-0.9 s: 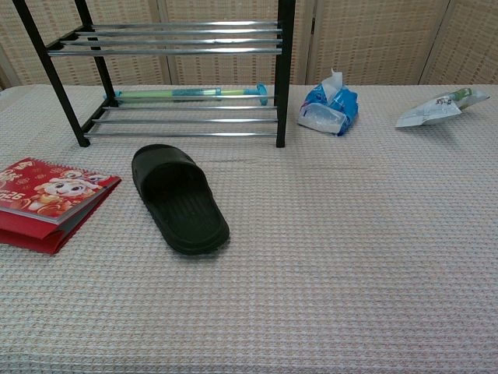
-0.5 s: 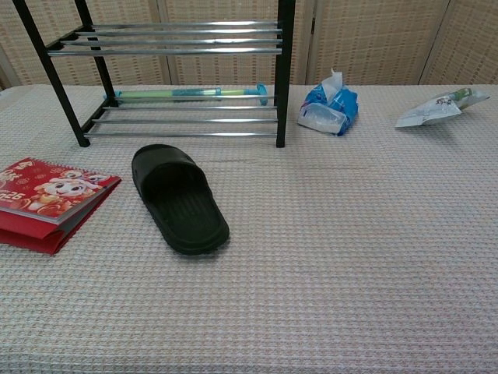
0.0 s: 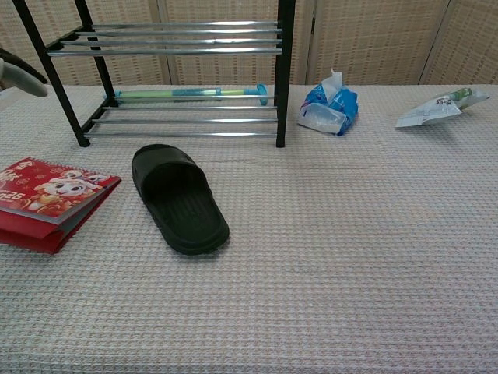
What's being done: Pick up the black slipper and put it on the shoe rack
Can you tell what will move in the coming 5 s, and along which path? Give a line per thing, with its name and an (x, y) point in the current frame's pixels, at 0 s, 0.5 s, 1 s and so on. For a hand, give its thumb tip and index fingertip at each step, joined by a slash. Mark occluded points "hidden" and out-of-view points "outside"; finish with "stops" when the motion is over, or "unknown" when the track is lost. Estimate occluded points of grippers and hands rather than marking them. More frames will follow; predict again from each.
black slipper: (178, 198) (178, 198) (178, 198) (178, 198) (178, 198) (180, 198) (182, 194) (176, 167) (186, 149) (188, 132) (184, 115)
five-fingered robot hand: (0, 132)/(45, 93) (90, 201)/(171, 158) (133, 218)/(225, 188) (150, 220)/(242, 203) (154, 227)/(238, 214) (157, 235)/(228, 223) (160, 231)/(227, 223) (155, 206)/(222, 195) (166, 183)/(228, 176) (171, 163)/(229, 157) (170, 145)/(225, 138)

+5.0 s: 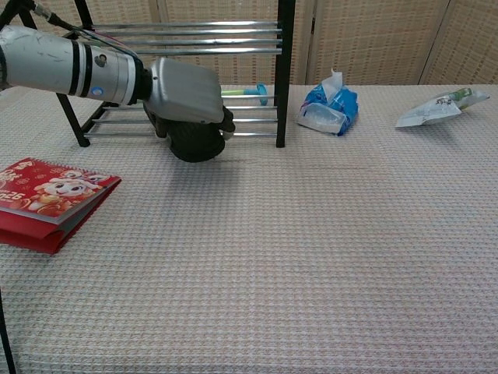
black slipper: (184, 115) (170, 106) (151, 110) (148, 110) (152, 112) (146, 112) (131, 110) (119, 110) stops
five-fingered robot hand: (170, 145)/(225, 138) (159, 134)/(210, 127) (138, 130)/(190, 120) (130, 134)/(200, 127) (131, 143)/(197, 135) (124, 147)/(174, 139) (104, 147)/(154, 137) (90, 150)/(143, 137) (75, 153)/(130, 136) (69, 155)/(129, 133) (49, 157)/(107, 126)

